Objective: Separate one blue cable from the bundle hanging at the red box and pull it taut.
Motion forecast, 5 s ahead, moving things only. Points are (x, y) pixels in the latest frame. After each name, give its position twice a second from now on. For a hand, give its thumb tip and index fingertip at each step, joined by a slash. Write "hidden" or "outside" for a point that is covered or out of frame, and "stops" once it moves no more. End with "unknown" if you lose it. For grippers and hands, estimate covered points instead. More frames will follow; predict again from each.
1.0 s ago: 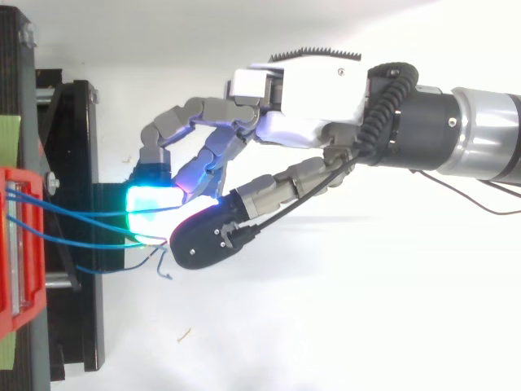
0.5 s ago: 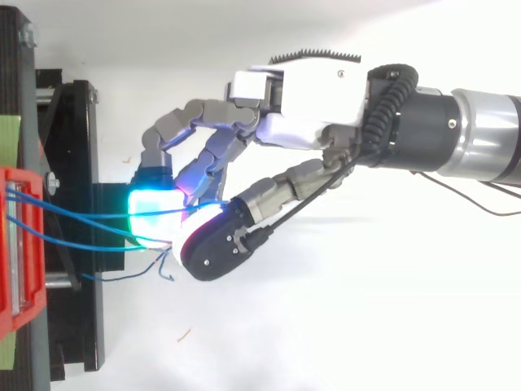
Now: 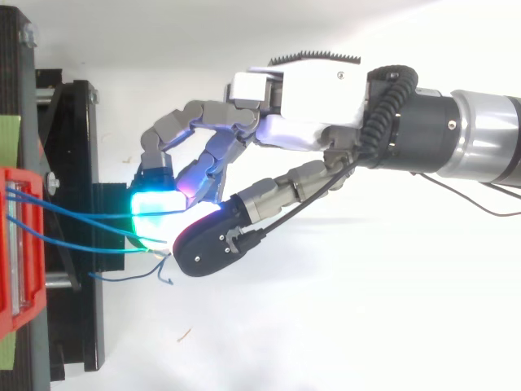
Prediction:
blue cable: (116, 216) (117, 216) (119, 216) (121, 216) (124, 217) (124, 202) (127, 202) (128, 198) (127, 195) (140, 214) (167, 226)
blue cable: (126, 234) (126, 237) (127, 240) (127, 242) (132, 244) (137, 229) (139, 227) (136, 222) (132, 218) (130, 226) (135, 230)
robot hand with glowing fingertips: (177, 257)/(158, 243) (180, 262)/(160, 244) (183, 267)/(162, 246) (182, 265)/(164, 248) (195, 283)/(165, 248) (197, 233)/(175, 224) (195, 225)/(182, 222) (191, 218)/(183, 218) (188, 217)/(180, 215) (190, 240)/(186, 234) (199, 248)/(199, 242)

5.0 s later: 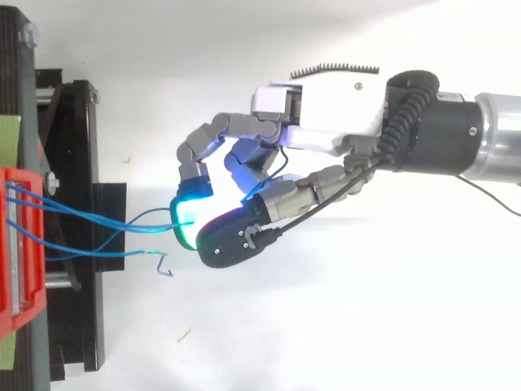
blue cable: (167, 226) (176, 222) (178, 215) (172, 204) (167, 202) (165, 205) (165, 210) stops
blue cable: (135, 230) (141, 229) (143, 225) (139, 217) (137, 215) (135, 215) (135, 218) stops
blue cable with hooked end: (97, 254) (95, 265) (93, 271) stops
robot hand with glowing fingertips: (199, 248)/(199, 242) (221, 244)/(218, 237) (231, 235)/(225, 230) (223, 219)/(213, 220) (208, 210)/(206, 218) (201, 213)/(201, 221) (201, 220)/(200, 225) stops

